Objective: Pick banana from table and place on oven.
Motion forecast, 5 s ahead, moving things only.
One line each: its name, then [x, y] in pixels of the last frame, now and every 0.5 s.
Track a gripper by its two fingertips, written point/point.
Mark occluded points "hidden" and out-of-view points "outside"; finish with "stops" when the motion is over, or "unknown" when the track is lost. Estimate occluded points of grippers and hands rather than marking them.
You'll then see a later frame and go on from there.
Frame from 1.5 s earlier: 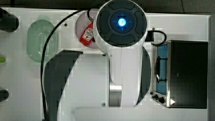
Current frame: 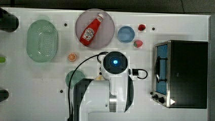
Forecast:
yellow peeled banana: [103, 73] hidden hidden hidden hidden hidden [104, 63] [119, 58] [159, 55] [183, 61] [198, 72]
gripper: [119, 86]/[107, 74] [118, 78]/[107, 67] [111, 76]/[101, 66] [107, 84]/[99, 75] [104, 79]/[100, 74] [104, 71]/[101, 67] [109, 67]/[104, 60] [117, 72]/[112, 64] [159, 66]/[153, 59] [189, 74]/[184, 69] [212, 88]/[203, 79]

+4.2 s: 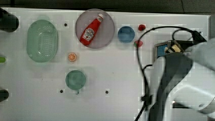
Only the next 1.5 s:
yellow peeled banana: [175, 56] [190, 66] [203, 76] [192, 78]
gripper: [175, 70]/[168, 63] [204, 84]/[197, 78] outside/[204, 76] [206, 86]/[190, 73]

